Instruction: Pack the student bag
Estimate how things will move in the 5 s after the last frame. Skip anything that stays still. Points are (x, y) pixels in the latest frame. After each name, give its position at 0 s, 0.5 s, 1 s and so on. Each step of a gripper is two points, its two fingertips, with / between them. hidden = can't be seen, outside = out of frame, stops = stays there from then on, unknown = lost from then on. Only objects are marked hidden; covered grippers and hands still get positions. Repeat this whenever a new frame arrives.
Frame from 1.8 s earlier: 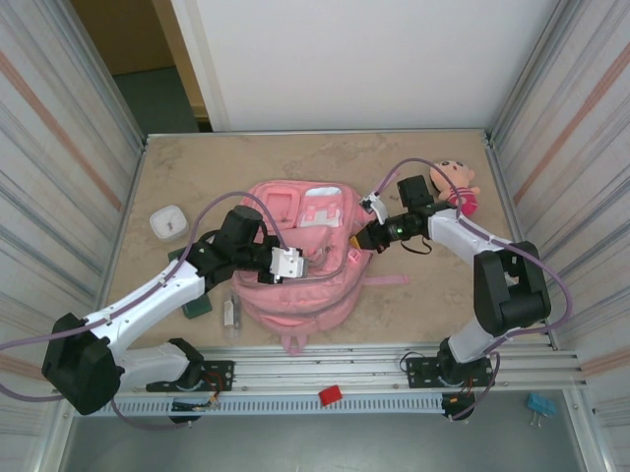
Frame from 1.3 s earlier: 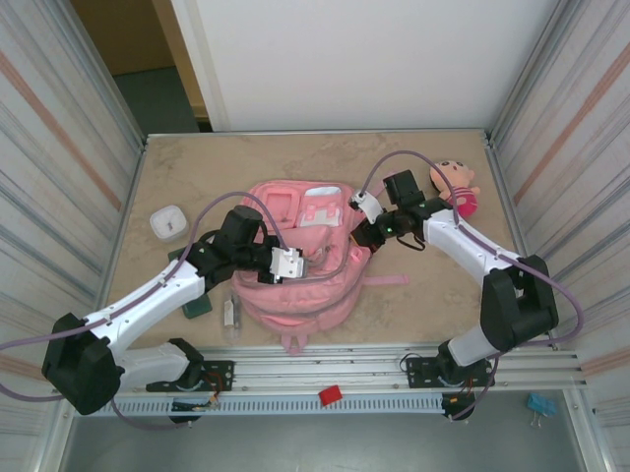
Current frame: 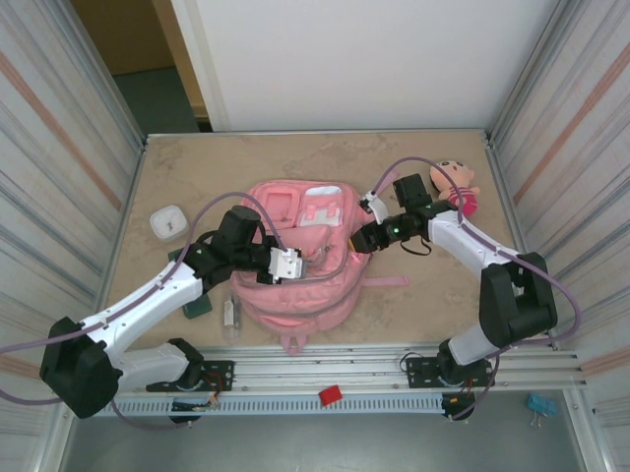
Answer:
pink backpack: (301, 256) (301, 256) (303, 256) (306, 254) (308, 252) (307, 249) (306, 248) (305, 245) (310, 244) (311, 248) (309, 252)
robot's left gripper: (305, 259)/(304, 261) (305, 259)/(304, 261) (305, 255)/(305, 258) (311, 253)/(311, 256) (314, 253)/(315, 256) (314, 246)/(315, 248) (319, 247)/(320, 249) (320, 242)/(321, 244) (320, 241)/(321, 243) (321, 247)/(322, 249) (322, 241)/(326, 257)
robot's right gripper: (350, 243)/(359, 237) (350, 245)/(356, 240) (357, 237)/(357, 237) (360, 236)/(360, 236) (359, 250)/(360, 250) (343, 267)/(344, 267) (345, 267)/(347, 267) (332, 267)/(333, 267) (346, 242)/(362, 248) (342, 232)/(357, 248) (326, 228)/(341, 247)

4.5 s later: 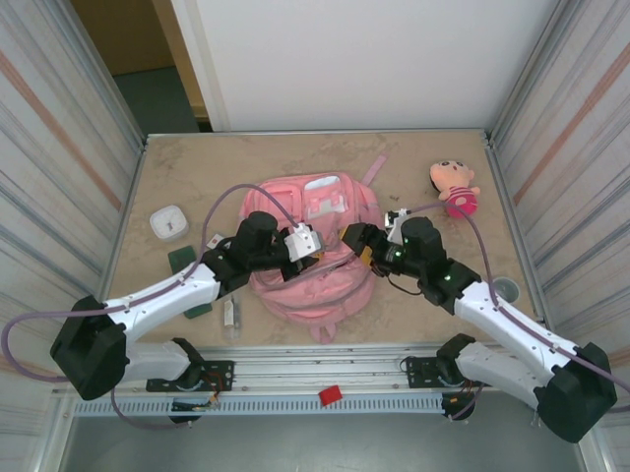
pink backpack: (311, 248) (309, 252) (298, 252) (294, 253) (298, 256) (308, 260) (319, 258) (326, 256) (334, 253) (336, 247) (337, 243)
robot's left gripper: (321, 247)/(322, 249) (323, 241)/(327, 256) (298, 224)/(313, 243) (295, 264)/(313, 278) (302, 279)/(321, 291) (298, 294)/(319, 306) (310, 303)/(329, 314) (315, 298)/(319, 300) (294, 290)/(295, 290) (302, 277)/(303, 277) (269, 248)/(270, 248)
robot's right gripper: (342, 233)/(357, 249) (326, 228)/(340, 247) (319, 233)/(324, 239) (310, 243)/(313, 246) (317, 248)/(320, 250) (330, 254)/(333, 256) (324, 251)/(327, 253) (321, 251)/(325, 253) (355, 230)/(362, 237) (321, 243)/(326, 247) (339, 221)/(343, 224)

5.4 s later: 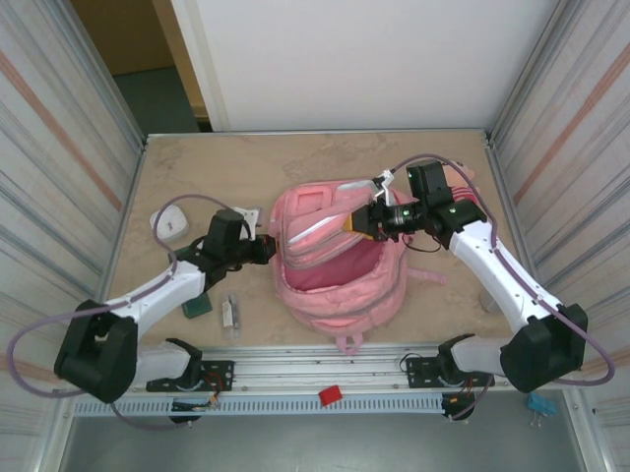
pink backpack: (341, 257) (343, 249) (347, 248) (348, 247) (346, 244) (345, 242) (340, 239) stops
dark green flat case: (190, 281) (190, 281) (190, 281) (190, 281) (190, 281) (190, 281) (190, 281) (190, 281) (190, 281) (194, 278) (206, 277)
robot's left gripper: (273, 240)/(274, 240) (264, 214)/(278, 212) (247, 227)/(270, 218) (251, 248)/(274, 236) (269, 238)/(290, 228) (289, 239)/(292, 238) (273, 226)/(284, 222) (245, 232)/(268, 222) (182, 277)/(206, 256) (198, 282)/(221, 264) (198, 280)/(226, 260)
robot's right gripper: (344, 225)/(347, 227) (350, 217)/(353, 219) (371, 237)/(392, 248) (377, 256)/(391, 264) (356, 247)/(372, 255) (363, 246)/(381, 256) (378, 237)/(395, 245) (367, 234)/(386, 240) (325, 223)/(344, 225) (313, 224)/(332, 225) (315, 222)/(333, 223)

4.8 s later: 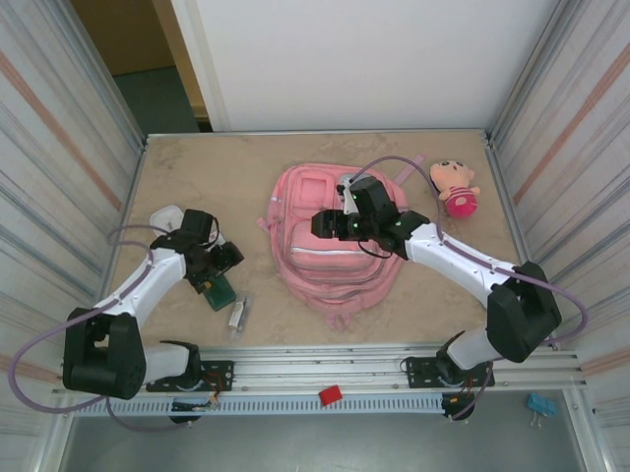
dark green flat case: (206, 277) (206, 277) (206, 277) (211, 250) (257, 228) (282, 225) (310, 224) (367, 211) (398, 212) (409, 218) (414, 225)
robot's left gripper: (209, 278)/(235, 260) (197, 294)/(224, 273) (204, 294)/(226, 281) (207, 269)/(227, 255) (256, 245)/(273, 242) (280, 243)/(295, 246) (290, 232)/(308, 240) (328, 239)/(337, 272) (339, 239)/(336, 272) (334, 250)/(335, 255) (328, 227)/(328, 228)
robot's right gripper: (314, 222)/(333, 223) (315, 223)/(334, 224) (316, 225)/(335, 226) (308, 221)/(325, 223) (290, 219)/(307, 222) (278, 218)/(291, 219) (312, 208)/(319, 210) (388, 186)/(393, 191) (405, 201)/(410, 206) (413, 208)/(418, 214) (419, 214)/(424, 220)

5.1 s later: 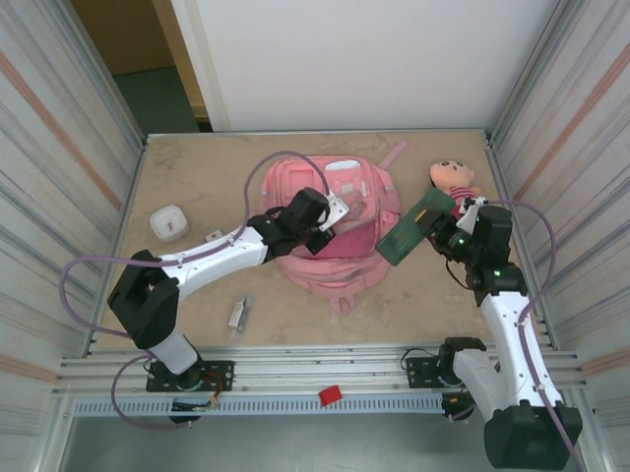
dark green flat case: (415, 226) (379, 238) hidden hidden hidden hidden hidden hidden hidden hidden hidden
robot's left gripper: (325, 220)/(326, 221) (333, 192)/(334, 193) (337, 192)/(338, 193) (333, 187)/(335, 188) (328, 185)/(329, 186) (321, 191)/(330, 197) (237, 203)/(267, 199) (203, 249)/(227, 238) (204, 246)/(226, 237) (203, 241)/(231, 227) (207, 244)/(233, 226)
robot's right gripper: (420, 215)/(425, 221) (384, 225)/(388, 232) (342, 213)/(346, 221) (327, 194)/(331, 206) (336, 203)/(345, 221) (379, 203)/(394, 220) (374, 216)/(394, 227) (351, 215)/(372, 223) (345, 214)/(367, 221) (341, 214)/(363, 221) (338, 214)/(360, 220)

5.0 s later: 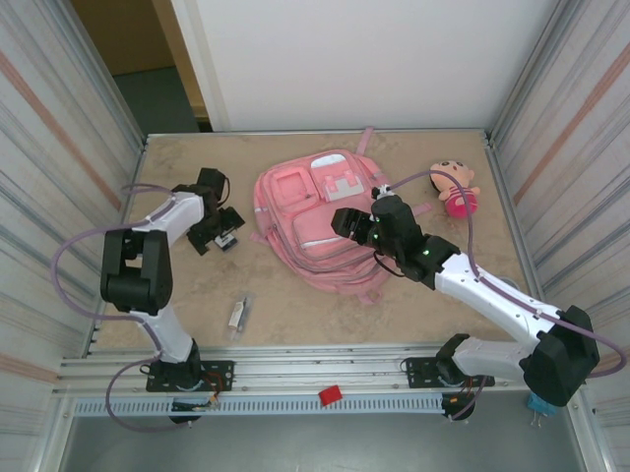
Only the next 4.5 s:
small white printed box: (223, 238) (222, 239) (233, 235) (254, 233) (278, 235) (287, 234) (318, 207) (369, 176) (393, 194) (402, 200)
robot's left gripper: (207, 244)/(233, 226) (214, 247)/(231, 235) (221, 245)/(235, 234) (257, 236)/(267, 221) (281, 236)/(287, 219) (289, 235)/(295, 217) (287, 233)/(298, 211) (268, 215)/(295, 216) (328, 228)/(343, 261) (341, 235)/(342, 239)
robot's right gripper: (338, 214)/(360, 220) (339, 213)/(361, 220) (341, 212)/(362, 219) (319, 231)/(336, 231) (290, 233)/(305, 232) (290, 226)/(298, 226) (307, 219)/(310, 219) (388, 176)/(390, 178) (408, 198)/(410, 199) (415, 204)/(417, 206)

